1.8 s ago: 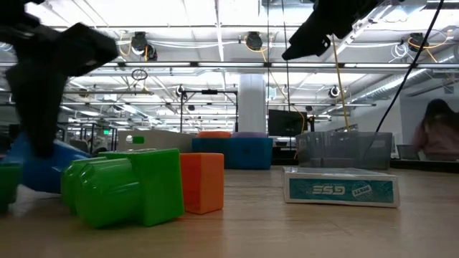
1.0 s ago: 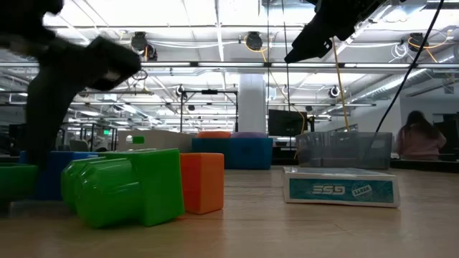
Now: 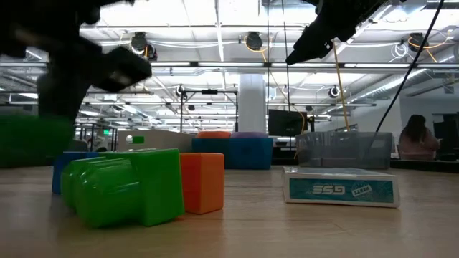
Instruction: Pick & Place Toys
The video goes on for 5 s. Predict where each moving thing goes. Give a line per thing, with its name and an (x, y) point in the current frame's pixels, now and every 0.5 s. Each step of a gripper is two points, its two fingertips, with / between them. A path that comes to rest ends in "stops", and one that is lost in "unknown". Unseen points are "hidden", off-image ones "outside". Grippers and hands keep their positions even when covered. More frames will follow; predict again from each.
green toy block: (31, 140) (146, 39) (167, 87) hidden hidden hidden hidden hidden hidden hidden hidden
robot's left gripper: (50, 169)/outside (148, 50)/(138, 40) (170, 90)/(175, 87) (163, 130)/(171, 129) (155, 135)/(163, 135) (153, 135)/(162, 135) (149, 136)/(162, 136) (123, 125)/(132, 123) (128, 83)/(135, 74) (157, 40)/(160, 20) (125, 46)/(142, 18)
robot's right gripper: (291, 41)/(286, 56) (288, 38)/(283, 53) (287, 38)/(283, 53) (283, 45)/(281, 59) (282, 47)/(281, 61) (282, 47)/(281, 61) (282, 47)/(281, 61) (282, 46)/(281, 61) (269, 27)/(269, 44) (266, 22)/(267, 40) (266, 22)/(267, 40)

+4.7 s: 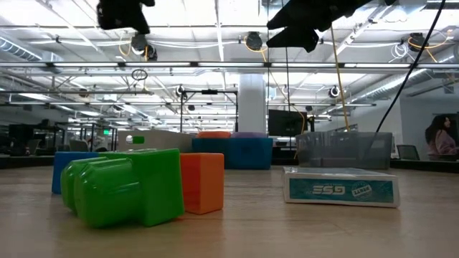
robot's left gripper: (152, 34)/(155, 9) (140, 45)/(164, 15) (157, 67)/(191, 41) (177, 16)/(191, 0) (179, 27)/(191, 15) (167, 50)/(179, 41) (145, 62)/(172, 42) (144, 74)/(195, 34) (146, 111)/(199, 85) (132, 130)/(179, 118) (125, 147)/(173, 144)
robot's right gripper: (266, 22)/(267, 40) (265, 20)/(267, 40) outside/(277, 5) outside outside outside outside outside/(295, 0) outside/(295, 2) outside/(297, 5) outside/(298, 7)

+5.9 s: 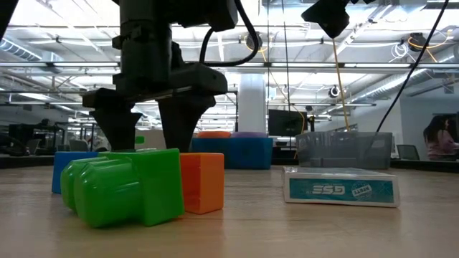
small white box: hidden hidden hidden hidden hidden (227, 6) hidden (262, 0) hidden hidden hidden
robot's left gripper: (124, 165)/(171, 169) (118, 174)/(165, 181) (115, 175)/(165, 182) (120, 176)/(159, 181) (157, 127)/(194, 121) (214, 28)/(233, 3) (244, 2)/outside (260, 3)/outside stops
robot's right gripper: outside/(299, 9) outside/(299, 9) outside/(299, 9) outside/(299, 9) outside outside outside outside outside outside outside

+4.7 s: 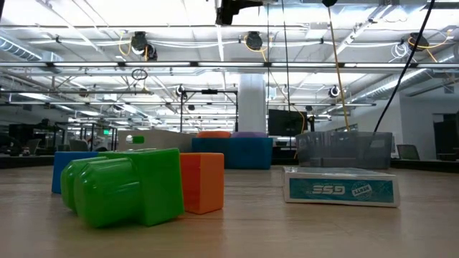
small white box: hidden hidden hidden hidden hidden (298, 7) (293, 33) (303, 70) (316, 97) (323, 120) (327, 135)
robot's left gripper: (262, 2)/outside (261, 1)/outside (261, 3)/outside (261, 2)/outside outside outside outside outside outside outside outside
robot's right gripper: outside outside outside outside outside outside (301, 29)/(304, 31) (315, 63)/(317, 66) (324, 80)/(327, 84) (330, 108)/(333, 111) (327, 121)/(330, 124)

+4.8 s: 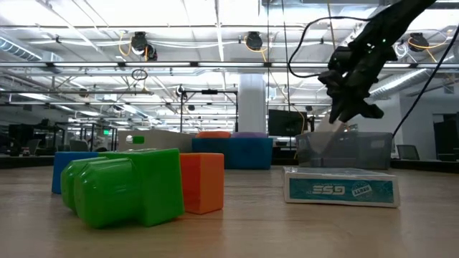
blue toy block: (77, 173) (77, 173) (77, 173) (77, 173) (77, 173) (77, 173) (77, 173) (77, 173) (78, 171) (86, 165) (93, 159)
small white box: (328, 133) (326, 138) (326, 141) (329, 151) (331, 157) stops
robot's left gripper: outside outside outside outside outside outside outside (133, 45)/outside (120, 117)/(38, 105) (122, 181)/(35, 192) (117, 186)/(60, 196)
robot's right gripper: (330, 120)/(333, 123) (327, 125)/(330, 128) (326, 127)/(331, 130) (327, 122)/(336, 129) (324, 88)/(331, 97) (304, 63)/(310, 75) (292, 17)/(292, 35) outside/(288, 17) (281, 0)/(281, 22) outside/(283, 21) outside/(285, 19)

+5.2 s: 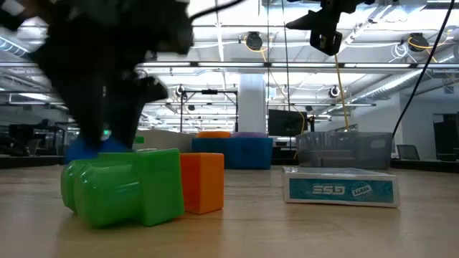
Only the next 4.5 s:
blue toy block: (96, 157) (57, 155) (9, 166) (2, 166) (3, 166) (4, 166) (5, 166) (7, 166) (12, 162) (65, 128)
robot's left gripper: (119, 168)/(86, 167) (170, 45)/(166, 37) (106, 92)/(97, 81) (13, 141)/outside (11, 155)/outside (14, 161)/outside (4, 166)/outside (6, 177)/outside (6, 177)/outside (40, 156)/(29, 150)

